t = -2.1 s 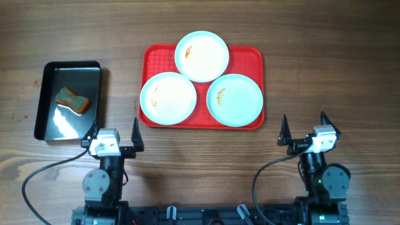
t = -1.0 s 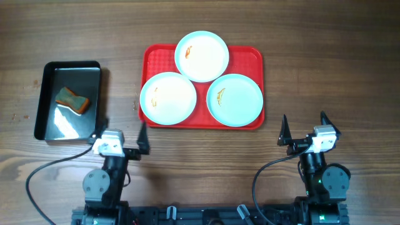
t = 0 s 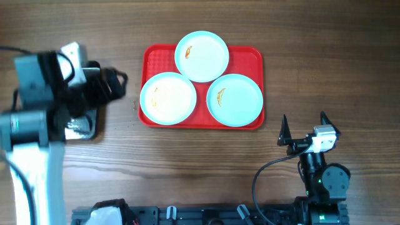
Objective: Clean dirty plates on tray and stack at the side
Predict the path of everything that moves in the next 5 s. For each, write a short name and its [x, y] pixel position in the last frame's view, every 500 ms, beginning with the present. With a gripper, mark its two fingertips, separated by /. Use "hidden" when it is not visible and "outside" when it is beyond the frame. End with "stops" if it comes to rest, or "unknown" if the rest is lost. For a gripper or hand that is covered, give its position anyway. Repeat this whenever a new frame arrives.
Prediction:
orange and green sponge: [72, 101] [72, 101] [72, 101] [73, 100] [73, 99] [74, 100] [74, 101] [73, 97] [71, 88] [67, 80] [63, 73]
robot's left gripper: [93, 86]/[126, 76] [63, 105]/[84, 84] [77, 113]/[87, 102] [67, 111]/[84, 93] [59, 105]/[76, 86] [67, 114]/[86, 94] [74, 112]/[90, 93] [74, 104]/[74, 104] [71, 78]/[71, 77] [73, 76]/[73, 76] [63, 62]/[63, 62]

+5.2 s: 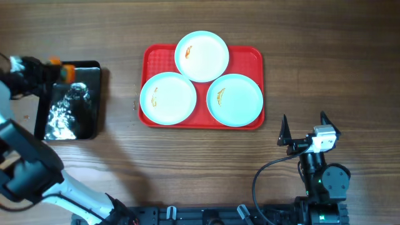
orange and green sponge: [62, 70] [38, 45] [42, 54] [77, 66] [133, 79] [164, 93] [167, 99] [166, 100] [166, 100] stops
robot's left gripper: [64, 69]/[64, 69] [63, 82]/[63, 82] [72, 93]/[72, 93] [71, 90]/[71, 90] [112, 59]/[112, 58] [173, 93]/[174, 93] [162, 101]/[174, 98] [118, 96]/[138, 85] [118, 97]/[138, 87] [133, 92]/[150, 86] [164, 100]/[175, 98]
robot's right gripper: [285, 115]/[320, 112] [285, 115]/[320, 112] [285, 115]/[320, 112] [285, 115]/[320, 112] [284, 116]/[320, 112] [281, 124]/[309, 105] [242, 70]/[268, 50] [193, 83]/[202, 81] [191, 85]/[200, 83] [196, 94]/[197, 94] [196, 95]/[198, 95]

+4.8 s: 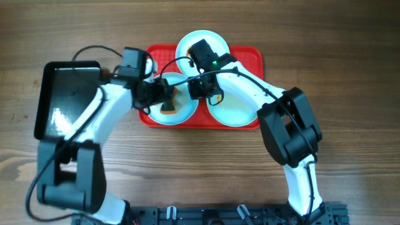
orange and green sponge: [168, 100] [170, 100] [169, 100] [175, 99] [163, 90] [168, 89] [171, 96] [169, 103] [158, 91] [146, 85] [144, 85]
light blue plate: [170, 98] [171, 98] [171, 98] [171, 98] [171, 98] [171, 98] [171, 98] [170, 99] [168, 100] [190, 71] [187, 67]
robot's left gripper: [157, 97]/[171, 93] [168, 100]/[172, 99] [172, 101]/[172, 101] [179, 101]/[179, 100] [147, 94]/[147, 94] [175, 95]/[175, 95] [145, 97]/[145, 97] [169, 103]/[169, 103] [137, 98]/[137, 98] [142, 81]/[142, 81] [143, 84]/[144, 84]
robot's right gripper: [196, 94]/[197, 94] [197, 95]/[197, 95] [197, 95]/[197, 95] [196, 94]/[197, 94] [196, 95]/[196, 95] [196, 94]/[197, 94] [195, 95]/[195, 95] [195, 95]/[196, 95] [192, 97]/[192, 97] [214, 60]/[214, 60] [204, 48]/[205, 48]

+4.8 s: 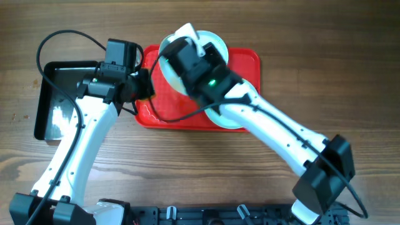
orange and green sponge: [144, 85] [144, 85] [145, 86] [145, 86] [145, 87] [145, 87] [146, 85] [163, 86] [153, 87] [164, 81] [154, 79]
light blue plate: [187, 65] [188, 70] [267, 46] [281, 55] [296, 63] [299, 65] stops
light blue plate: [201, 56] [201, 56] [201, 56] [201, 56] [201, 56] [194, 62] [172, 88] [167, 91] [165, 89] stops
robot's left gripper: [143, 84]/[144, 84] [143, 84]/[144, 84] [144, 84]/[144, 84] [144, 84]/[144, 84] [144, 84]/[144, 84] [144, 85]/[144, 85] [144, 85]/[144, 85] [166, 87]/[166, 87] [149, 90]/[149, 90] [162, 76]/[163, 76] [145, 83]/[145, 83]
robot's right gripper: [207, 50]/[207, 50] [203, 55]/[203, 55] [297, 51]/[297, 51] [320, 77]/[324, 79] [218, 41]/[244, 43] [221, 63]/[224, 63] [191, 87]/[192, 87] stops

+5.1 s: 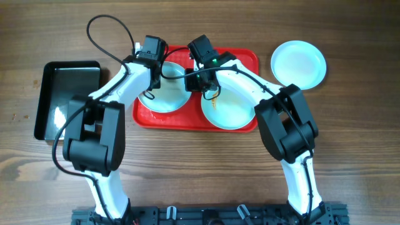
orange and green sponge: [151, 79] [166, 86] [164, 82] [162, 78] [155, 86] [152, 86] [150, 83] [157, 88] [169, 97] [161, 91] [152, 86]
light blue plate: [164, 87] [168, 88] [167, 88] [167, 88] [167, 88] [166, 88] [165, 89] [166, 90] [169, 93] [186, 66] [204, 39]
robot's left gripper: [139, 82]/[140, 82] [166, 87]/[166, 87] [144, 91]/[144, 91] [163, 79]/[163, 79] [150, 91]/[150, 91] [156, 74]/[156, 74] [148, 78]/[148, 78] [156, 96]/[156, 96] [168, 97]/[168, 97] [140, 79]/[140, 79] [144, 83]/[144, 83]
robot's right gripper: [191, 86]/[191, 86] [194, 85]/[194, 85] [193, 86]/[194, 86] [194, 86]/[194, 86] [194, 86]/[194, 86] [194, 86]/[194, 86] [193, 85]/[193, 85] [194, 85]/[194, 85] [194, 85]/[194, 85] [191, 85]/[191, 85] [226, 32]/[227, 32]

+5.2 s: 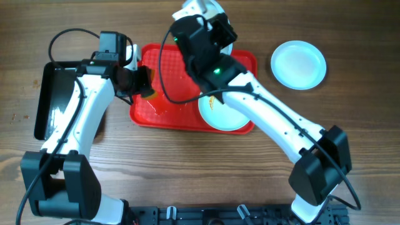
orange and green sponge: [148, 84] [150, 84] [151, 83] [151, 82] [151, 81] [151, 80] [151, 80] [151, 80] [151, 80] [153, 80] [156, 80]
light blue plate: [211, 28] [248, 33] [296, 44] [305, 58] [299, 64] stops
light blue plate: [227, 104] [227, 104] [227, 104] [227, 104] [227, 104] [227, 104] [222, 100] [213, 94] [206, 89] [198, 88] [187, 87]
robot's left gripper: [147, 84]/[147, 84] [150, 84]/[150, 84] [150, 84]/[150, 84] [150, 82]/[150, 82] [150, 81]/[151, 81] [150, 80]/[151, 80] [150, 80]/[151, 80] [150, 80]/[151, 80] [150, 80]/[151, 80] [150, 80]/[151, 80] [177, 78]/[177, 78]
robot's right gripper: [224, 16]/[224, 16] [223, 21]/[223, 21] [334, 46]/[334, 46] [307, 58]/[323, 70] [238, 106]/[259, 111] [237, 112]/[251, 120] [234, 115]/[250, 124] [218, 104]/[229, 107] [230, 83]/[244, 82] [221, 91]/[222, 91] [219, 82]/[219, 82]

